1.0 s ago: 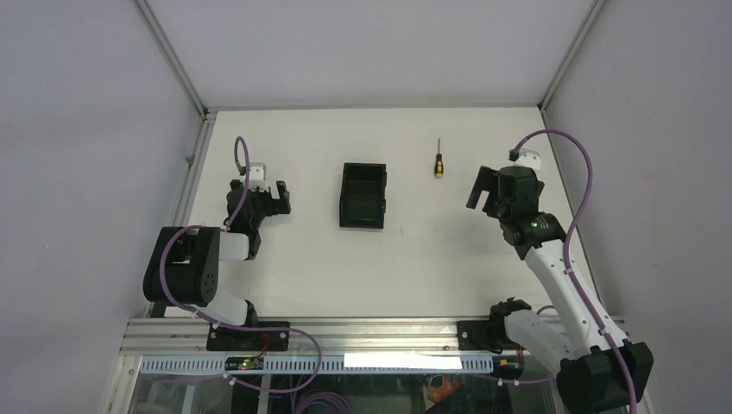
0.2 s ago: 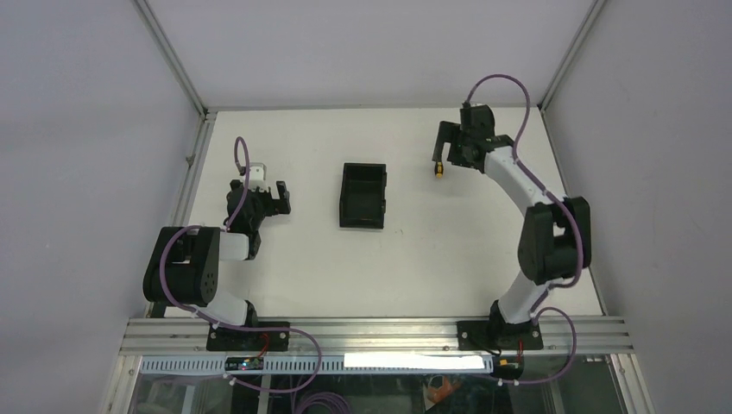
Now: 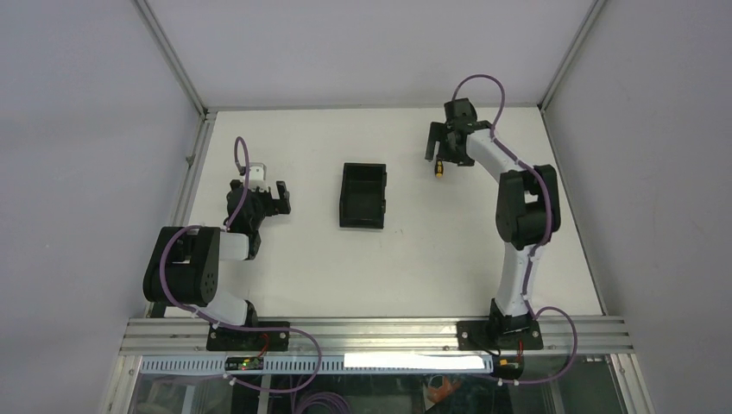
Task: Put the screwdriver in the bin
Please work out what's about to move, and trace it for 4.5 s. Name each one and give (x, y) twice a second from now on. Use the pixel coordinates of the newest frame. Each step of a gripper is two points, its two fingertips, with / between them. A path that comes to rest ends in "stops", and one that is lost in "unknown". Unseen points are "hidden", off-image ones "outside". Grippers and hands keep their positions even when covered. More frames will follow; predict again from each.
yellow and black screwdriver: (439, 159) (442, 158) (444, 152) (398, 161) (368, 175) (366, 196) stops
robot's right gripper: (431, 159)/(458, 163) (442, 168)/(444, 168) (444, 158)/(449, 159) (395, 167)/(401, 166) (366, 179)/(373, 178) (366, 202)/(371, 201) (362, 206)/(372, 205) (357, 185)/(377, 182) (446, 156)/(481, 160) (473, 164)/(507, 173)

